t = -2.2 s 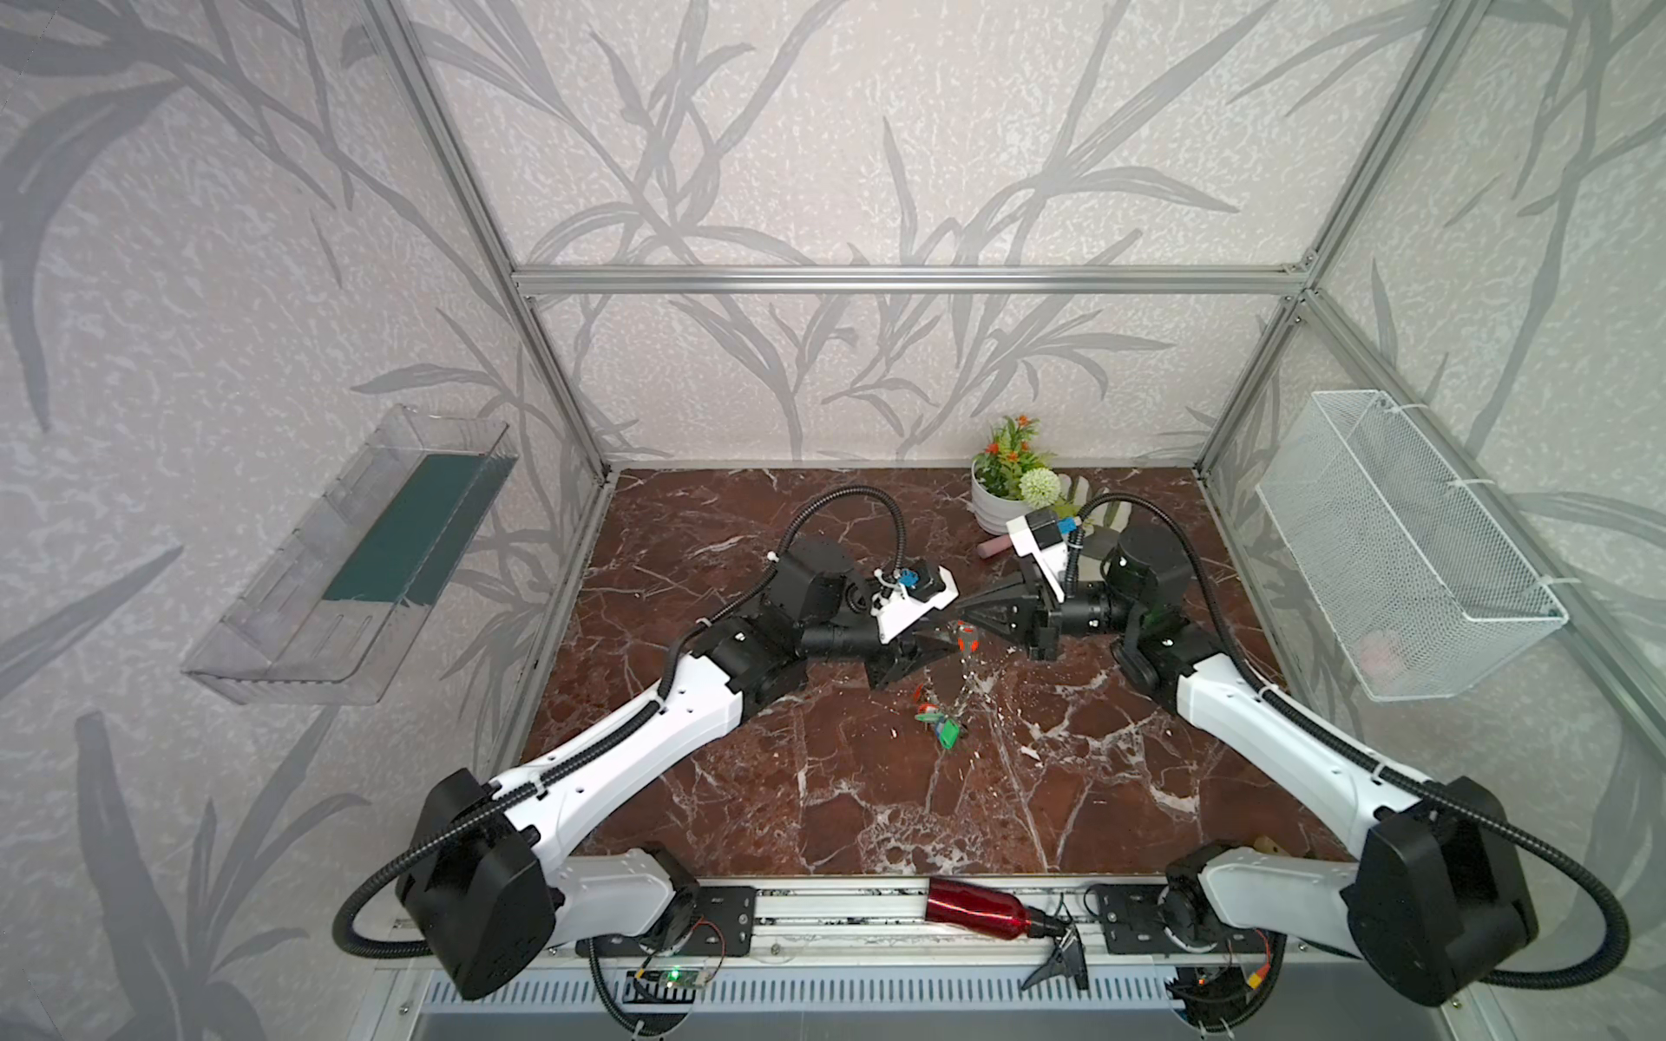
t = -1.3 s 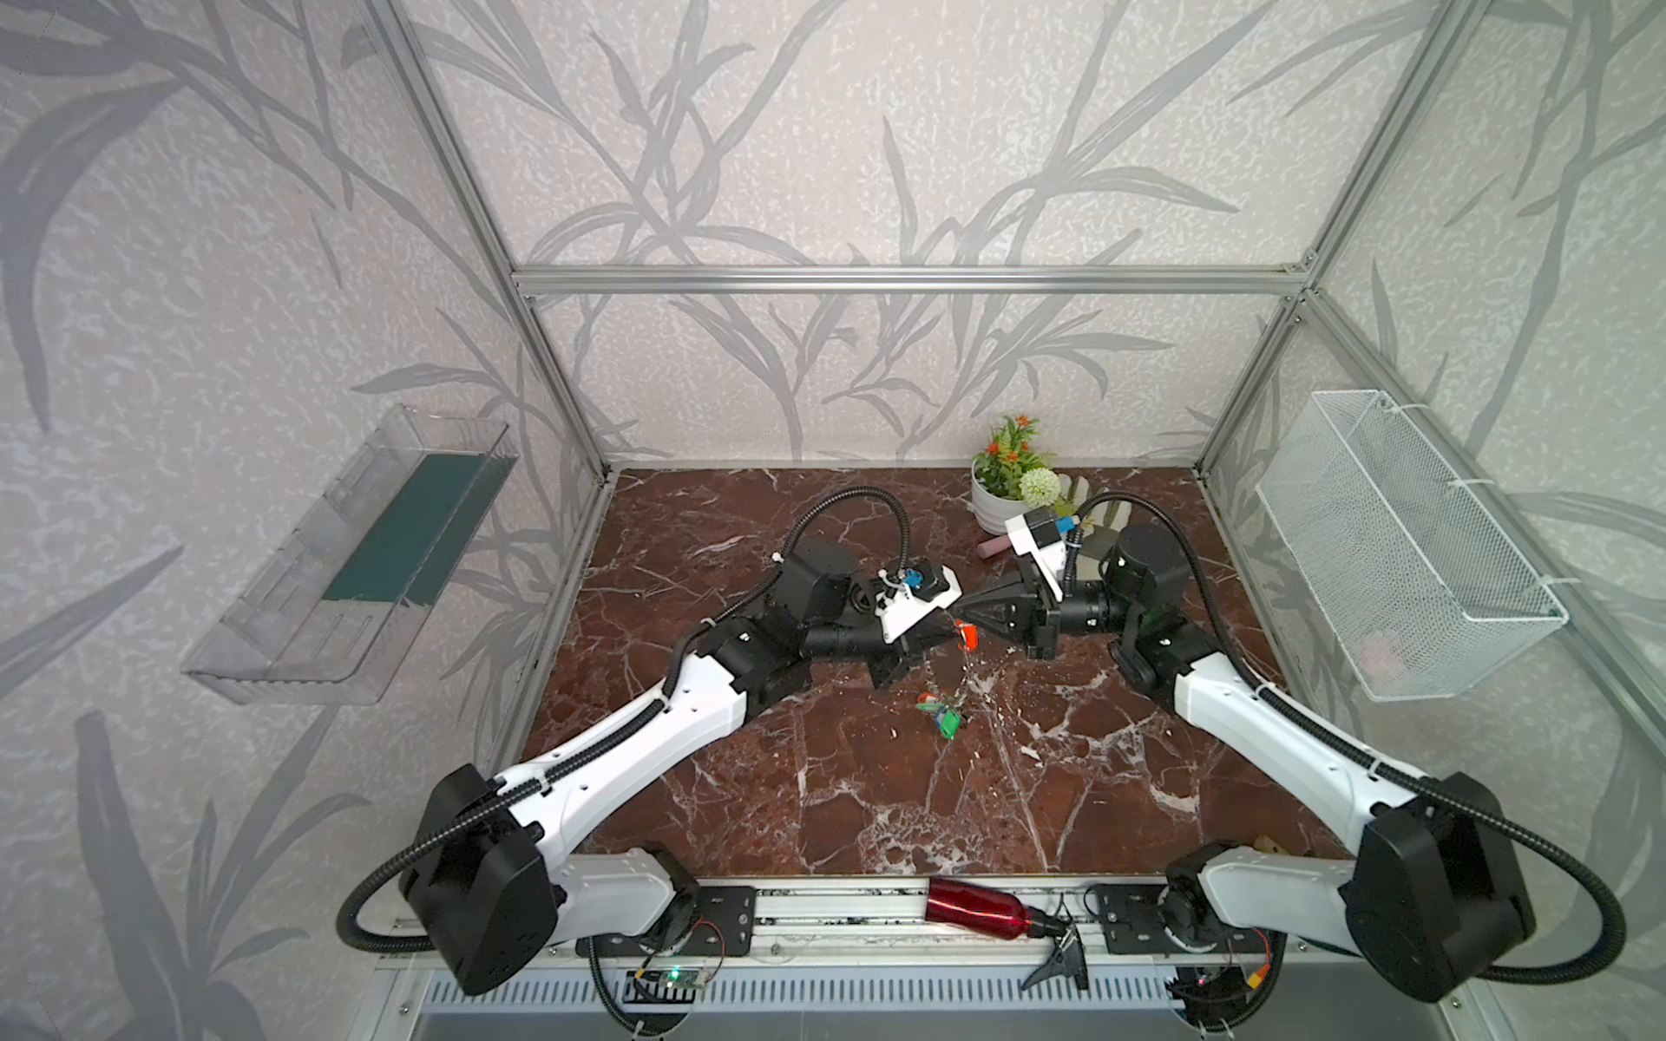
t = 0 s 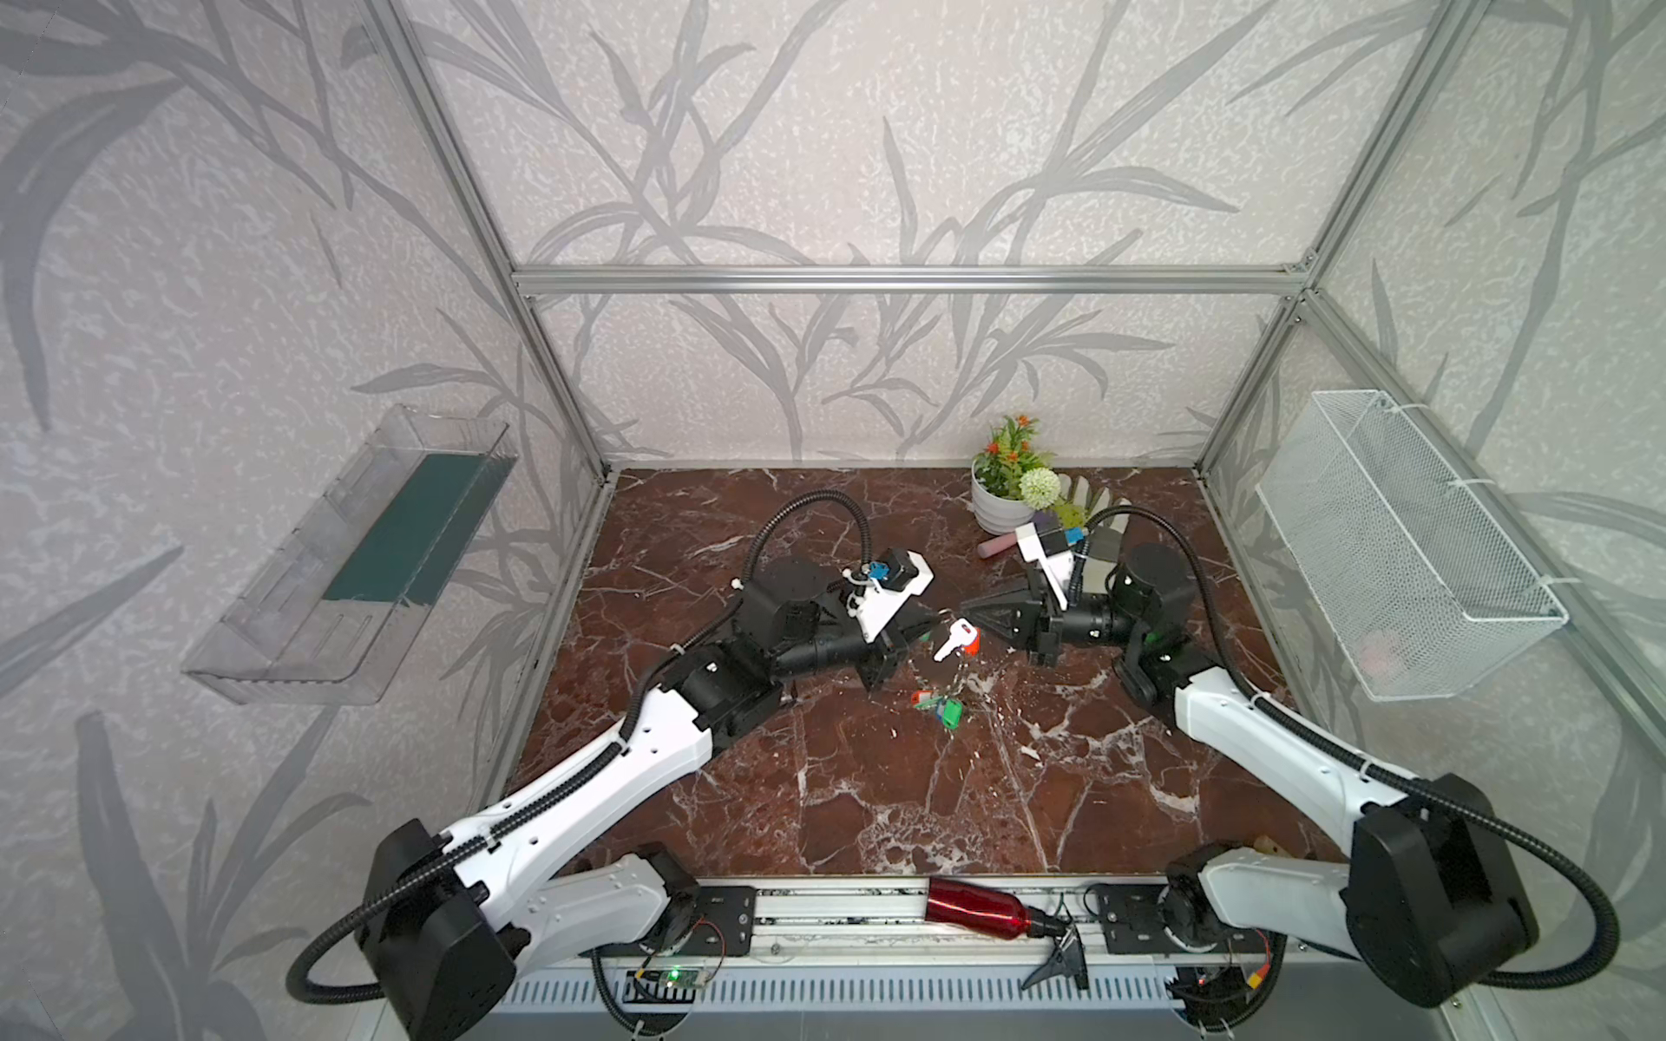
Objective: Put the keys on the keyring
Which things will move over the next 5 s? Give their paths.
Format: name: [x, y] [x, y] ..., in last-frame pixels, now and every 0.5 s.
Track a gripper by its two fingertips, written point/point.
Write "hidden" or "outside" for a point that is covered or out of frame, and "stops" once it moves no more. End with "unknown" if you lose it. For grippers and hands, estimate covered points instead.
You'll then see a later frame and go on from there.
key with red tag: [963, 640] [954, 636] [939, 618] [946, 620] [949, 660] [950, 675] [961, 640] [961, 639] [953, 639] [940, 639] [938, 638]
right gripper: [955, 606]/[955, 614] [956, 601]/[956, 611] [981, 585]/[980, 605] [987, 570]/[984, 597] [975, 568]/[970, 591] [957, 577]/[957, 587] [953, 584]/[953, 592] [944, 600]/[944, 608] [942, 608]/[942, 615] stops

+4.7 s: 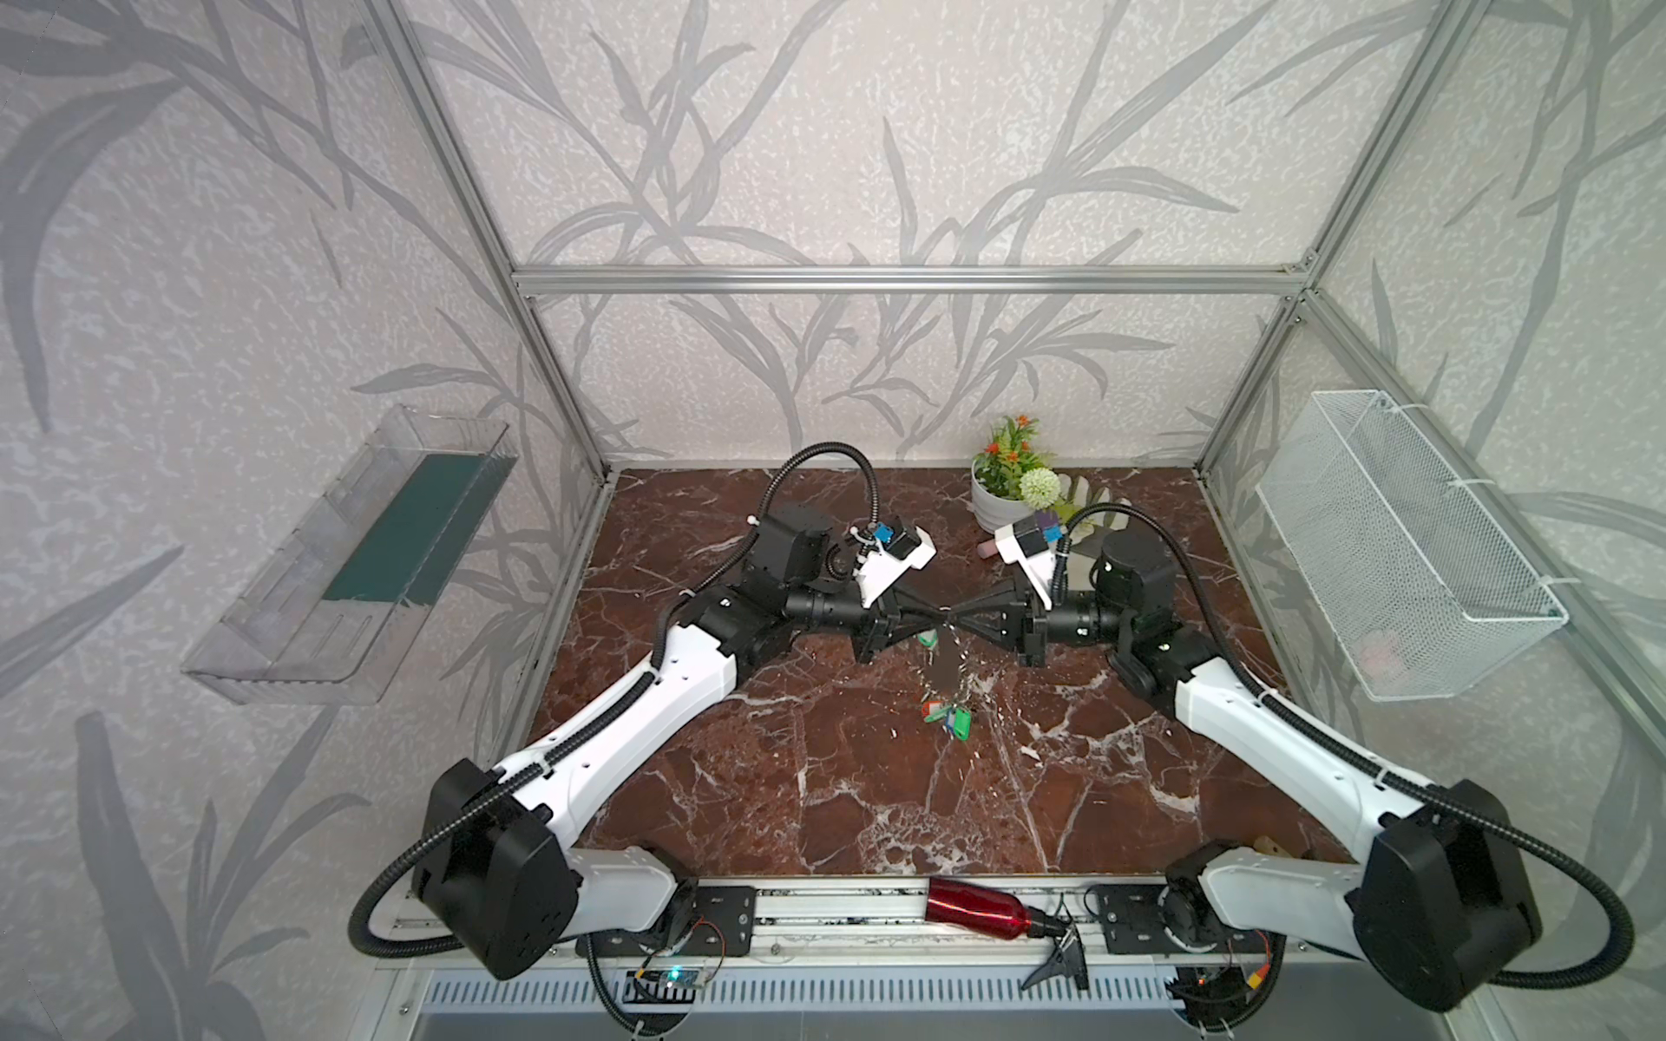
large metal keyring plate with tagged keys: [945, 671] [946, 668] [947, 664] [936, 667] [938, 666] [941, 665] [944, 665] [947, 665] [941, 667] [946, 657] [967, 626]
key with red tag: [932, 640] [941, 637] [951, 633] [953, 634] [958, 636] [965, 645] [974, 644] [966, 657] [945, 686] [936, 689] [946, 654]
right gripper: [945, 609]/[945, 617] [957, 620]/[954, 633] [969, 630]/[964, 650] [961, 625]/[957, 647] [959, 623]/[955, 644] [966, 630]/[962, 645] [972, 628]/[971, 641] [983, 613]/[983, 628] [995, 594]/[993, 613] [1009, 584]/[1007, 605] [1026, 585]/[1026, 608]

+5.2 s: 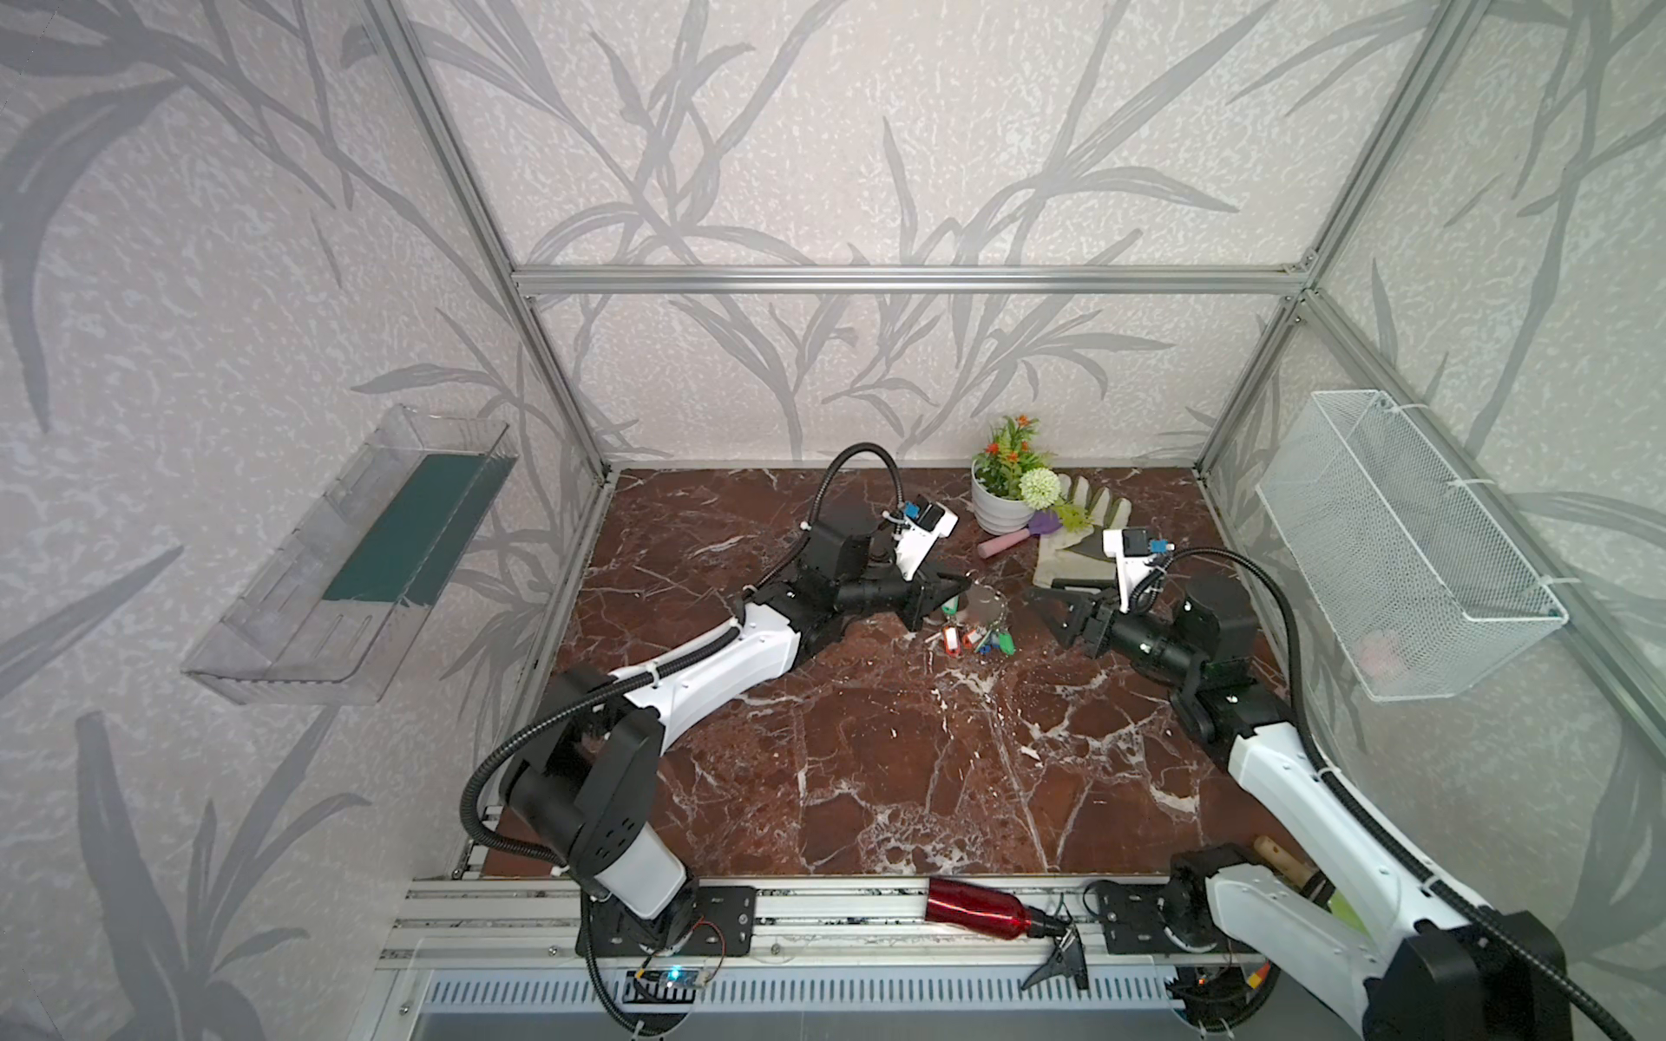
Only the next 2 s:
large metal keyring plate with tagged keys: [976, 614] [935, 658] [926, 666] stops
key with red tag: [950, 640] [876, 694] [862, 713] [862, 723] [862, 729]
left gripper: [971, 578]/[968, 586] [912, 615]/[895, 653] [811, 601]/[803, 634] [700, 575]/[708, 594] [633, 560]/[651, 570]
right gripper: [1033, 586]/[1033, 609] [1046, 588]/[1044, 615] [1058, 593]/[1063, 612] [1069, 600]/[1084, 607] [1075, 604]/[1096, 604]

